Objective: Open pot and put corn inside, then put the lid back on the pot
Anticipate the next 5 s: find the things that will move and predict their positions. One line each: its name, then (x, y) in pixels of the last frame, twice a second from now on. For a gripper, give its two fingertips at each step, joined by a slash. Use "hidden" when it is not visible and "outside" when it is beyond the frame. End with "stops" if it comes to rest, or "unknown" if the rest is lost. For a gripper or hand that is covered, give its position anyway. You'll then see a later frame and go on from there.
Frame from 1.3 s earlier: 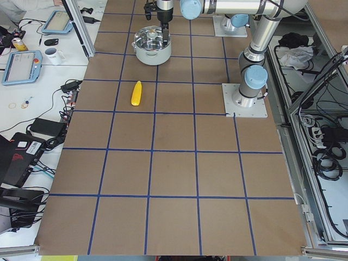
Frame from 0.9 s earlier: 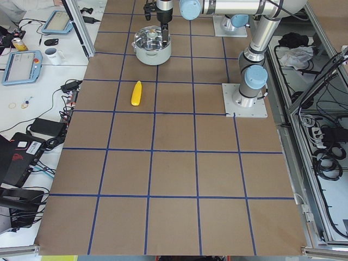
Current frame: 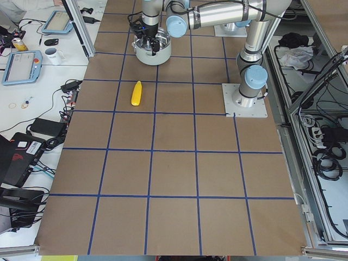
yellow corn cob: (136, 94) (136, 94) (136, 94) (136, 94) (136, 94) (136, 94) (136, 93) (135, 93) (131, 74) (138, 47) (143, 40)
glass pot lid: (152, 38) (152, 38) (152, 38) (152, 38) (152, 38) (152, 38) (152, 29) (153, 7) hidden hidden hidden
robot's left gripper: (154, 55)/(146, 44) (148, 70)/(134, 64) (146, 81)/(132, 77) (141, 90)/(127, 87) (140, 93)/(127, 89) (142, 95)/(128, 93) (142, 97)/(130, 95) (139, 96)/(132, 95) (135, 79)/(128, 77) (138, 50)/(133, 48) (147, 36)/(143, 34)
robot's right gripper: (144, 7)/(146, 1) (143, 27)/(147, 20) (146, 35)/(150, 28) (149, 37)/(152, 30) (149, 37)/(152, 31) (150, 37)/(152, 34) (149, 31)/(151, 28) (151, 6)/(151, 2) outside stops

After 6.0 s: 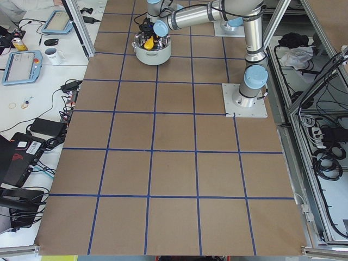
glass pot lid: hidden hidden hidden hidden hidden (148, 14) (147, 29) (150, 34) (152, 37) stops
robot's left gripper: (153, 44)/(149, 42) (155, 44)/(147, 39) (156, 42)/(145, 35) (148, 40)/(140, 30) (143, 51)/(137, 40) (147, 58)/(144, 49) (152, 52)/(149, 43) (153, 50)/(151, 40) (155, 45)/(154, 33) (160, 48)/(159, 38) (162, 48)/(162, 38)
robot's right gripper: outside outside outside outside outside (145, 14)/(147, 11) (146, 30)/(148, 26) (147, 34)/(149, 31) (149, 36)/(151, 32) stops

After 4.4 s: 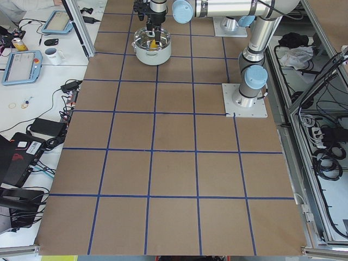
robot's right gripper: (150, 36)/(151, 33) (150, 37)/(151, 33) (150, 37)/(152, 32) (149, 28)/(151, 21) outside outside stops

